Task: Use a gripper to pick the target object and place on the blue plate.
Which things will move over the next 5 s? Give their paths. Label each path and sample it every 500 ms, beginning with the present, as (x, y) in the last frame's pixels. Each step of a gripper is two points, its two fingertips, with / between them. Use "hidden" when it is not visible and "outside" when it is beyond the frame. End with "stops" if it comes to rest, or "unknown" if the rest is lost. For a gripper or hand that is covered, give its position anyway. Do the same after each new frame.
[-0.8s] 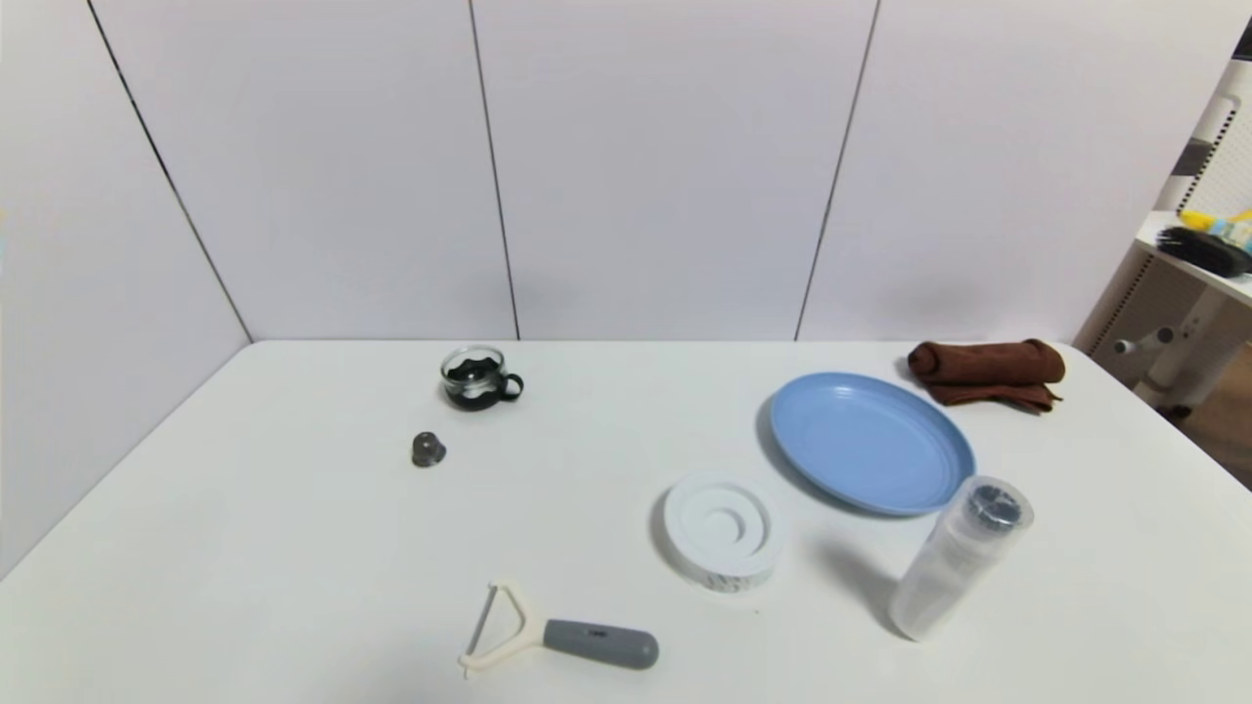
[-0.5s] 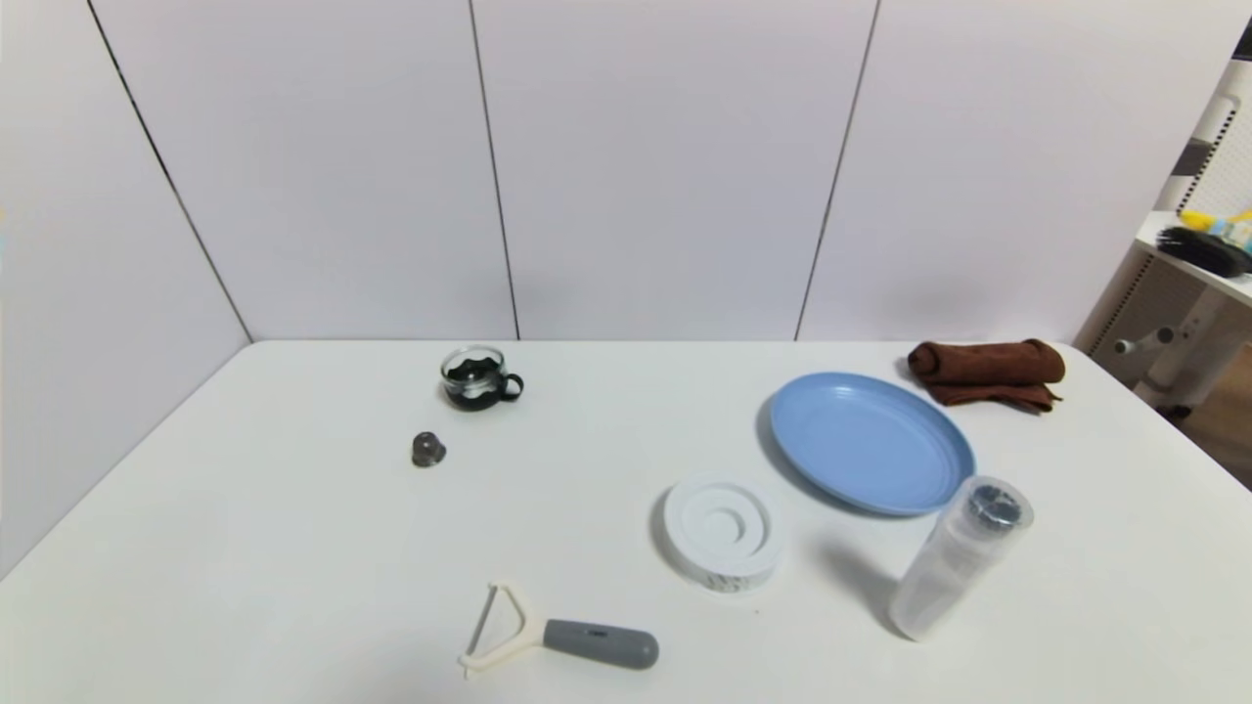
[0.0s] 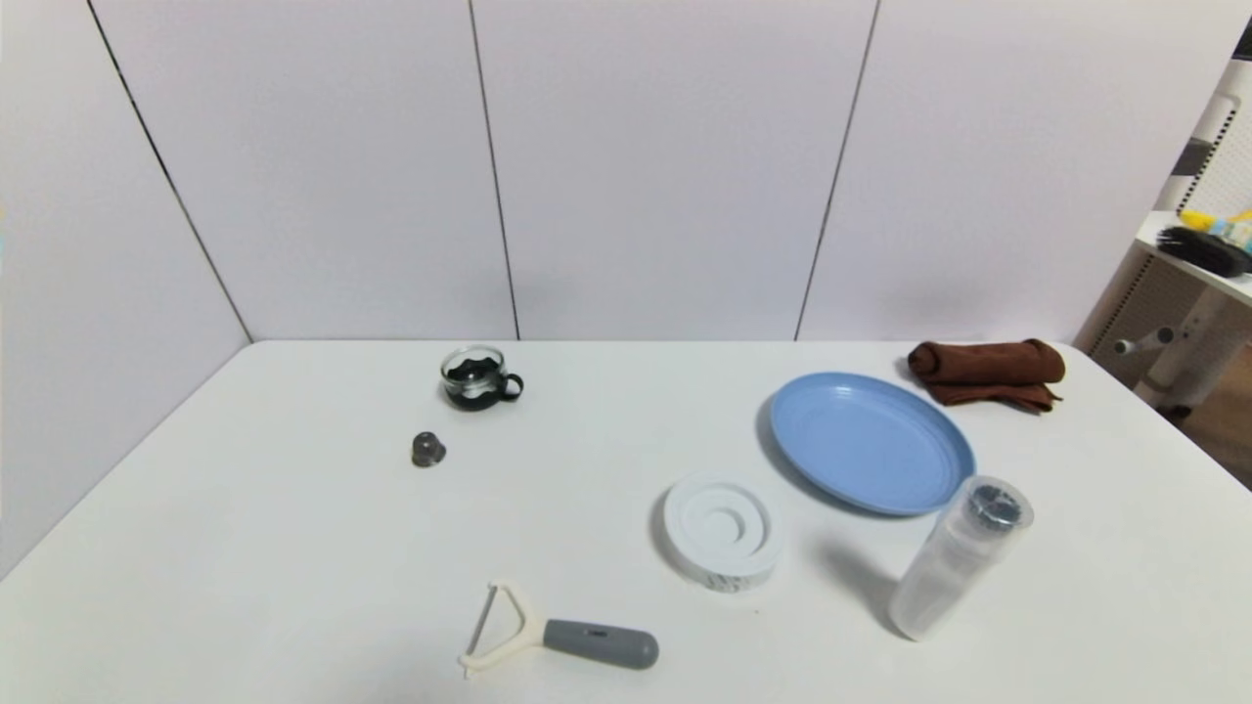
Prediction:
robot's right gripper: outside (541, 99)/outside (1183, 283)/outside (1062, 287)/(1184, 337) (1017, 307)/(1129, 356) (996, 310)/(1089, 360) (979, 316)/(1063, 367) (969, 338)/(1052, 387) (963, 349)/(1044, 397) (976, 358)/(1029, 389) (1003, 372)/(1007, 374)

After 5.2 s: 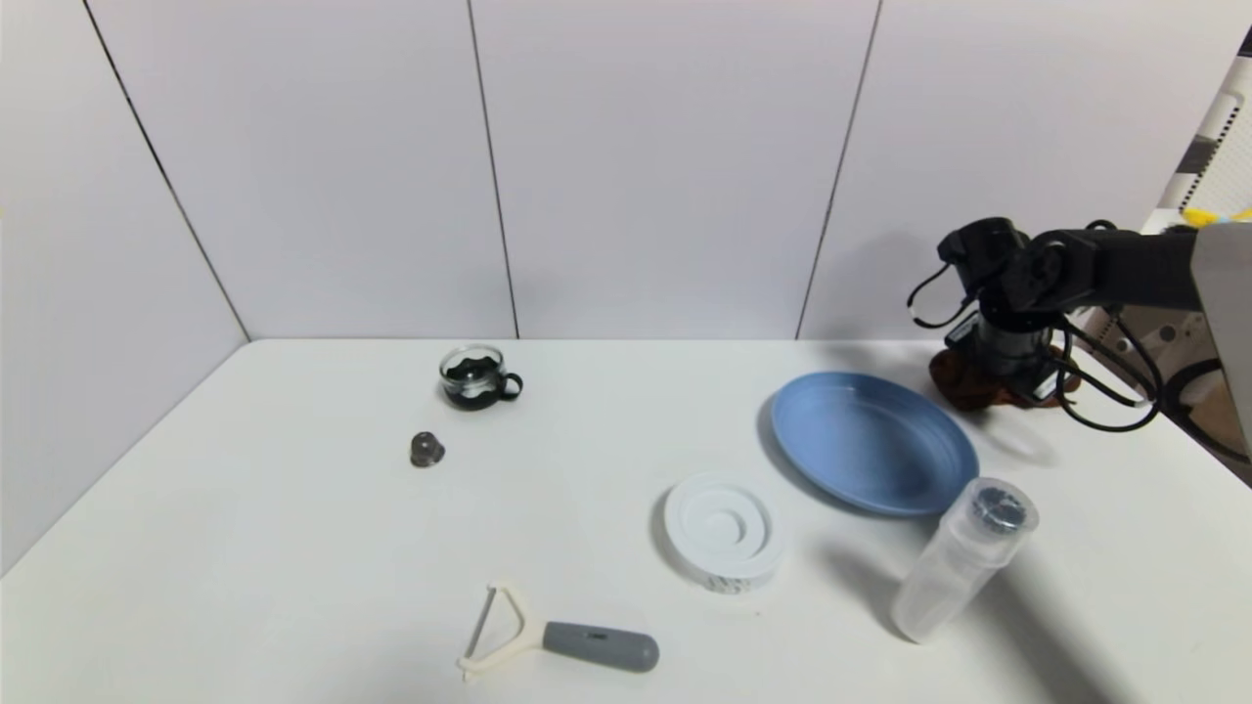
rolled brown towel: (1002, 374) (1002, 353) (971, 369) (938, 387) (906, 405) (895, 418) (884, 432) stops
robot's right gripper: (1005, 369)/(1009, 371) (1015, 330)/(1018, 332) (1000, 296)/(1004, 298) (953, 342)/(957, 345) (914, 379)/(918, 381) (891, 396)/(896, 398) (864, 383)/(914, 406) (903, 325)/(991, 370) (1151, 240)/outside outside outside

